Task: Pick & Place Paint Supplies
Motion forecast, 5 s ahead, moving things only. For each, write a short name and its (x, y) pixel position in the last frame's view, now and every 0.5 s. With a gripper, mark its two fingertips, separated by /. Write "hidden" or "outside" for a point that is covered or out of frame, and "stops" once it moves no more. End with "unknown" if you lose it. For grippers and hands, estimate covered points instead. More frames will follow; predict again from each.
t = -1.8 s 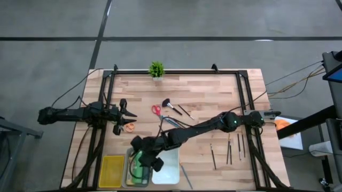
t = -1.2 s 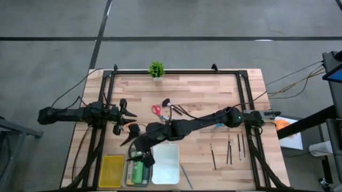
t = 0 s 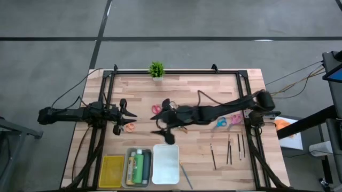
robot's right gripper: (151, 131)/(151, 119) (179, 112)/(184, 104) (175, 109)/(180, 101) (170, 112)/(174, 104) (171, 110)/(176, 103) (171, 112)/(176, 104) (172, 113)/(176, 106) (174, 110)/(174, 109) (173, 110)/(174, 109) (172, 107)/(173, 105) (168, 112)/(168, 110)

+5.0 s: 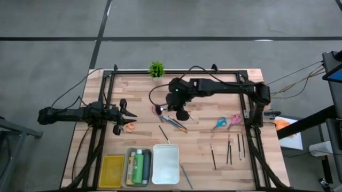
black fan brush: (167, 109) (167, 134) (167, 155) (168, 163) (166, 163) stops
robot's right gripper: (168, 112)/(168, 110) (171, 135)/(169, 134) (167, 154)/(165, 154) (169, 165)/(168, 165) (168, 161)/(166, 160) (170, 161)/(165, 160) (163, 158)/(159, 155) (153, 147)/(150, 143) (154, 133)/(152, 128) (161, 110)/(162, 105) (174, 112)/(176, 108)

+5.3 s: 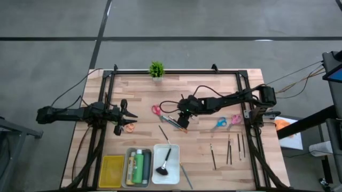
thin black brush: (177, 123) (177, 123) (178, 123) (180, 123) (181, 121) (181, 120) (178, 119) (177, 128) (179, 144) hidden hidden
robot's right gripper: (178, 114)/(179, 111) (174, 118)/(176, 115) (172, 118)/(174, 115) (173, 120)/(175, 117) (175, 120)/(175, 119) (175, 119)/(175, 119) (168, 120)/(168, 120) (165, 132)/(165, 131) (172, 152)/(172, 152) (167, 166)/(166, 165) (163, 170)/(163, 170)

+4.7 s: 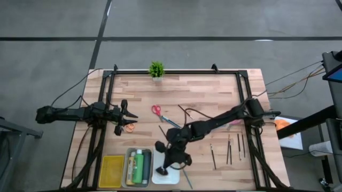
robot's right gripper: (164, 169)/(164, 169) (164, 170)/(163, 170) (165, 167)/(163, 166) (165, 168)/(161, 166) (165, 158)/(161, 154) (169, 134)/(167, 130) (175, 117)/(176, 113) (175, 121)/(176, 118) (175, 126)/(177, 122) (179, 126)/(180, 122) (179, 125)/(180, 121)

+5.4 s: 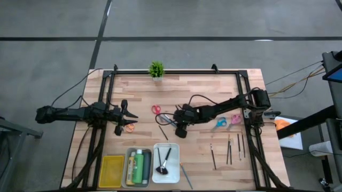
thin black brush: (173, 122) (173, 122) (173, 122) (173, 122) (173, 122) (172, 128) (171, 141) (169, 155) (168, 163) (167, 163) (171, 166)
blue paintbrush: (174, 125) (170, 129) (167, 130) (167, 131) stops
robot's right gripper: (175, 124)/(176, 120) (176, 126)/(177, 123) (176, 126)/(177, 123) (176, 124)/(176, 124) (176, 123)/(176, 122) (171, 128)/(171, 128) (174, 146)/(174, 146) (170, 158)/(170, 158) (167, 160)/(167, 160) (168, 159)/(168, 159) (170, 160)/(166, 158)

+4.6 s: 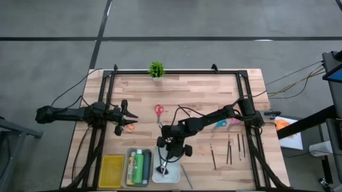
blue paintbrush: (168, 132) (168, 132) hidden hidden (168, 132) (168, 132) (168, 132) (168, 132) (172, 131) (174, 129) (172, 126)
robot's right gripper: (169, 159)/(167, 159) (168, 160)/(164, 158) (159, 142)/(157, 138) (167, 127)/(167, 123) (167, 123)/(168, 119) (163, 123)/(166, 121) (162, 124)/(164, 122) (161, 126)/(163, 123) (166, 125)/(166, 124) (166, 124)/(166, 124) (161, 118)/(161, 118)

